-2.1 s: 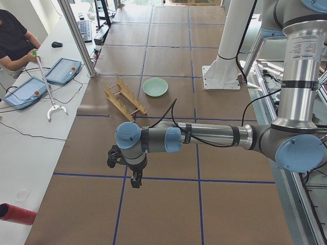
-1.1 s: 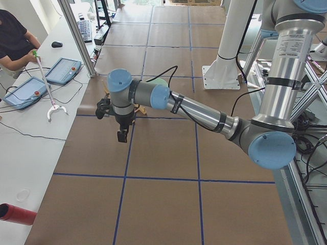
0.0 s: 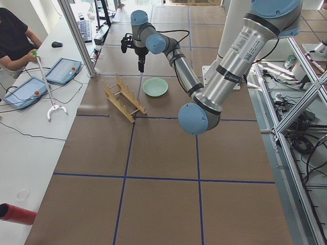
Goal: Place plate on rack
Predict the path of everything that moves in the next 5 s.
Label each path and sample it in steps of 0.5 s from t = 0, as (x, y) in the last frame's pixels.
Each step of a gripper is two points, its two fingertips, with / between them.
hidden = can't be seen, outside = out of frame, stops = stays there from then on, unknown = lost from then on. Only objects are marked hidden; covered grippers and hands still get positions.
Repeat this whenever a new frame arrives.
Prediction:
robot's left gripper: (142, 72)/(144, 61) (146, 68)/(148, 58) (150, 68)/(153, 60) (154, 76)/(156, 70) (155, 81)/(157, 75) (155, 83)/(157, 77) (155, 82)/(156, 78) (156, 81)/(156, 79) stops

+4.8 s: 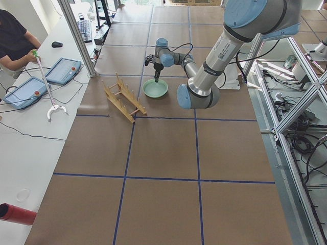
light green plate: (155, 88) (155, 79) (155, 70) (150, 62) (144, 55) (137, 50) (127, 50) (118, 57) (110, 64) (108, 69) (109, 73)
robot's left gripper: (156, 82)/(157, 81) (158, 79)/(159, 79) (157, 62)/(157, 61) (151, 44)/(151, 44) (143, 37)/(143, 36) (138, 34)/(138, 33) (126, 35)/(125, 34) (117, 41)/(117, 41) (109, 50)/(109, 50) (107, 55)/(106, 55) (108, 60)/(108, 60)

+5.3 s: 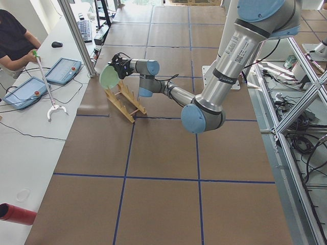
robot's left gripper: (109, 64)/(109, 64) (111, 67)/(111, 67) (113, 72)/(110, 62) (113, 72)/(111, 58) (111, 70)/(113, 57) (106, 77)/(112, 67) (101, 93)/(109, 85) (109, 131)/(117, 118) (126, 179)/(133, 162) (145, 183)/(149, 165) (144, 179)/(148, 161)

